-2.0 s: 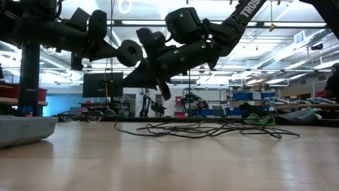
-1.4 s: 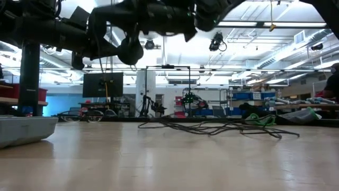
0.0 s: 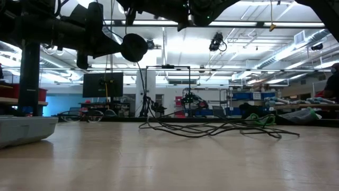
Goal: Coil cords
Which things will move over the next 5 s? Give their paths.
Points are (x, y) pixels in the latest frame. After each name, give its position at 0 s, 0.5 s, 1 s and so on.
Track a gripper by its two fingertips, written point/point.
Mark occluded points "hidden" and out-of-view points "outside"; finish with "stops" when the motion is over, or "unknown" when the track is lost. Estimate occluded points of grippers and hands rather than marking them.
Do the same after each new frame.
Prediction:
black spool: (134, 48) (137, 30) (140, 29) (141, 33) (141, 37) (138, 38) (135, 38) (132, 41) (129, 44) (127, 37) (126, 26)
black cord: (206, 125) (205, 124) (204, 124) (204, 125) (205, 126) (206, 126) (206, 126) (201, 126) (195, 127) (193, 127) (192, 127)
robot's left gripper: (124, 47)/(124, 47) (127, 31)/(127, 31) (130, 29)/(130, 29) (130, 33)/(130, 33) (130, 39)/(130, 39) (130, 37)/(130, 37) (127, 32)/(127, 32) (121, 40)/(121, 40) (120, 41)/(120, 41) (120, 38)/(120, 38) (118, 19)/(118, 19)
robot's right gripper: outside outside outside outside outside outside (125, 8)/(124, 11) (130, 28)/(130, 36) (152, 69)/(154, 72) (164, 105)/(167, 106) (161, 57)/(164, 61)

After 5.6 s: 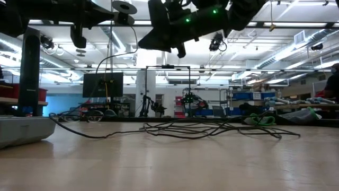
black spool: (124, 14) (124, 15) (125, 15) (127, 16) (128, 21) (129, 26) (128, 32) (127, 36) (127, 37) (129, 39) (130, 46)
robot's left gripper: (114, 14)/(114, 14) (115, 16)/(115, 16) (115, 15)/(115, 15) (117, 16)/(117, 16) (119, 16)/(119, 16) (120, 22)/(120, 22) (120, 24)/(120, 24) (118, 33)/(118, 33) (117, 34)/(117, 34) (121, 34)/(121, 34) (121, 41)/(121, 41)
robot's right gripper: (139, 44)/(141, 45) (139, 44)/(140, 45) (139, 52)/(142, 55) (126, 74)/(129, 77) (133, 77)/(135, 80) (129, 58)/(130, 61) (127, 61)/(128, 64) (130, 55)/(131, 58) (126, 53)/(127, 56) (136, 66)/(137, 68) (144, 60)/(144, 60)

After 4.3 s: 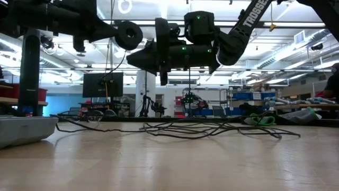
black spool: (129, 36) (130, 45) (129, 47) (133, 48) (133, 52) (132, 52) (133, 51) (130, 62) (127, 83) (130, 86) (135, 72)
robot's left gripper: (120, 31)/(120, 31) (121, 40)/(121, 40) (120, 41)/(120, 41) (126, 44)/(126, 44) (125, 45)/(125, 45) (126, 44)/(126, 44) (127, 43)/(127, 43) (125, 49)/(125, 49) (121, 73)/(121, 73) (126, 72)/(126, 72) (129, 62)/(129, 62)
robot's right gripper: (128, 58)/(130, 62) (142, 61)/(142, 61) (141, 48)/(141, 48) (134, 42)/(134, 42) (146, 52)/(146, 52) (139, 52)/(139, 52) (135, 44)/(135, 44) (135, 41)/(135, 41) (144, 70)/(144, 70) (149, 82)/(152, 83) (140, 70)/(148, 73)

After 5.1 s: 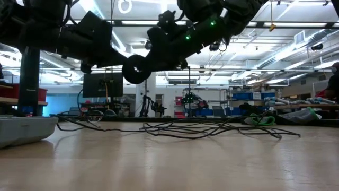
black spool: (137, 69) (139, 65) (140, 64) (139, 58) (136, 50) (138, 52) (139, 55) (139, 59) stops
robot's left gripper: (129, 60)/(129, 60) (131, 55)/(131, 55) (132, 56)/(132, 56) (133, 64)/(135, 60) (135, 62)/(137, 57) (135, 62)/(137, 57) (135, 62)/(137, 58) (130, 58)/(133, 54) (130, 61)/(132, 58) (131, 60)/(131, 60) (131, 61)/(131, 61)
robot's right gripper: (139, 66)/(147, 69) (140, 63)/(146, 63) (137, 58)/(142, 58) (137, 55)/(141, 54) (135, 53)/(139, 52) (138, 57)/(142, 57) (139, 60)/(143, 60) (140, 62)/(144, 62) (137, 57)/(141, 58) (137, 57)/(141, 58) (139, 58)/(144, 58)

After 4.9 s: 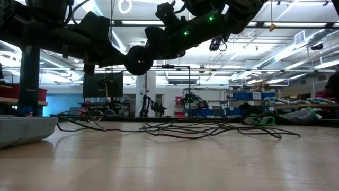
black spool: (138, 60) (136, 62) (136, 58) (136, 49) (137, 43) (137, 40) (137, 37) stops
robot's left gripper: (131, 60)/(131, 60) (129, 63)/(129, 63) (128, 56)/(128, 56) (129, 45)/(129, 45) (129, 44)/(129, 44) (129, 43)/(129, 43) (130, 39)/(130, 39) (130, 38)/(130, 38) (130, 35)/(130, 35) (130, 36)/(130, 36) (130, 38)/(130, 38)
robot's right gripper: (139, 58)/(144, 58) (142, 58)/(148, 58) (162, 79)/(167, 79) (139, 73)/(142, 76) (120, 72)/(124, 74) (116, 70)/(120, 73) (114, 62)/(118, 66) (116, 58)/(120, 62) (119, 59)/(120, 61) (111, 55)/(111, 55) (113, 66)/(113, 66)

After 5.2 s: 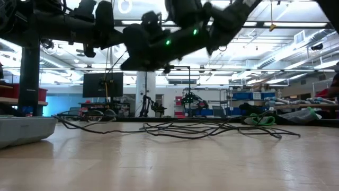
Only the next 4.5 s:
black spool: (136, 37) (136, 30) (135, 23) (135, 16) (135, 16) (135, 17) (135, 26) (136, 28) (138, 33) (140, 36)
black cord: (190, 128) (190, 128) (190, 127) (190, 127) (190, 127) (190, 127) (192, 127) (193, 126) (195, 125) (198, 124)
robot's left gripper: (129, 38)/(129, 38) (124, 21)/(124, 21) (128, 17)/(128, 17) (128, 18)/(128, 18) (129, 18)/(129, 18) (129, 19)/(129, 19) (129, 27)/(129, 27) (129, 29)/(129, 29) (132, 35)/(132, 35) (133, 35)/(133, 35)
robot's right gripper: (123, 66)/(123, 66) (135, 59)/(135, 59) (115, 69)/(116, 70) (106, 67)/(114, 70) (104, 64)/(108, 66) (103, 64)/(103, 64) (124, 52)/(124, 52) (124, 10)/(124, 10) (130, 4)/(130, 4) (138, 11)/(138, 11)

